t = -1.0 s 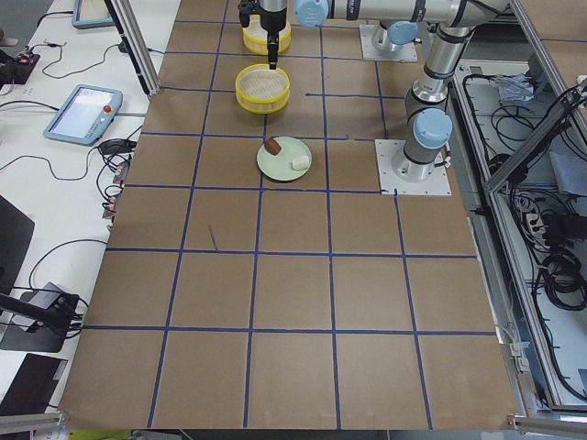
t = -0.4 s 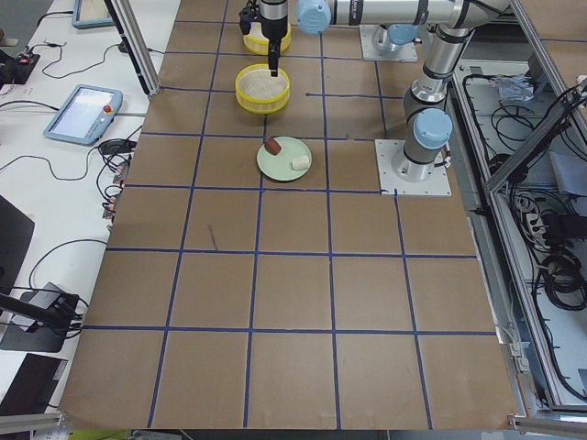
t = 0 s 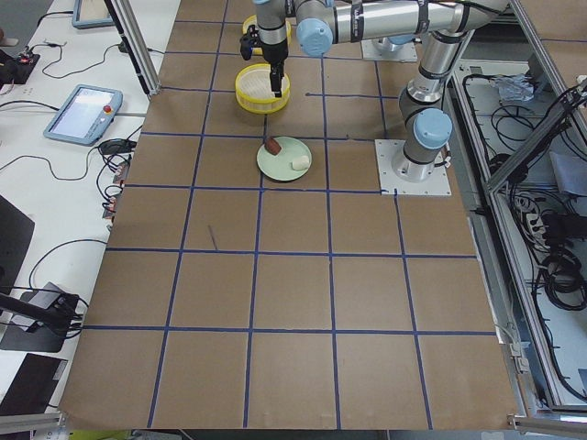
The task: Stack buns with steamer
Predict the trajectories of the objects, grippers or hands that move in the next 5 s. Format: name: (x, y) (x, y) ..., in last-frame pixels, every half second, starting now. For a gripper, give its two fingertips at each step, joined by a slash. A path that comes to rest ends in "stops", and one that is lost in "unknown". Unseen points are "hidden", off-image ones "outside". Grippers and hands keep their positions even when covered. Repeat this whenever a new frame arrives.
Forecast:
white bun: (300, 163) (300, 163) (299, 161) (292, 143) (286, 128) hidden hidden hidden hidden hidden hidden
yellow steamer basket: (267, 34) (267, 34) (267, 34) (267, 34) (267, 33) (265, 28) (262, 24) (255, 23) (254, 34) (257, 53) (260, 69)
right gripper: (278, 97)/(276, 91) (286, 136)/(288, 129) (292, 169)/(298, 161) (285, 149)/(292, 142) (278, 129)/(285, 123) (267, 108)/(273, 103) (260, 97)/(266, 92) (264, 110)/(269, 104) (267, 125)/(271, 119) (269, 140)/(274, 134) (271, 152)/(276, 145)
left gripper: outside outside (268, 4)/(268, 1) (269, 13)/(269, 9) (270, 20)/(270, 16) (268, 15)/(268, 11) (265, 11)/(265, 7) (260, 10)/(260, 6) (261, 21)/(261, 17) (266, 39)/(266, 35) (270, 54)/(270, 50)

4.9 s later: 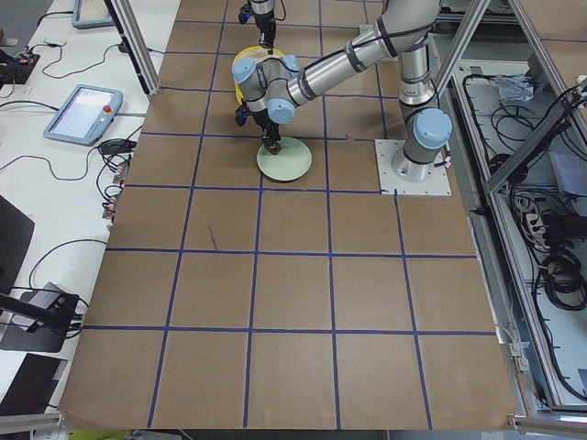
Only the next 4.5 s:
brown bun: (272, 146) (272, 141) (272, 135) hidden hidden hidden hidden hidden hidden (245, 78)
right gripper: (271, 153)/(276, 146) (271, 146)/(276, 139) (271, 140)/(276, 133) (264, 123)/(269, 116) (251, 97)/(257, 91) (247, 90)/(253, 84) (247, 94)/(253, 87) (260, 115)/(265, 109) (268, 108)/(271, 104) (271, 82)/(271, 78)
left gripper: (270, 54)/(270, 49) (270, 56)/(270, 51) (270, 57)/(270, 52) (268, 50)/(268, 45) (264, 35)/(265, 30) outside outside outside outside outside

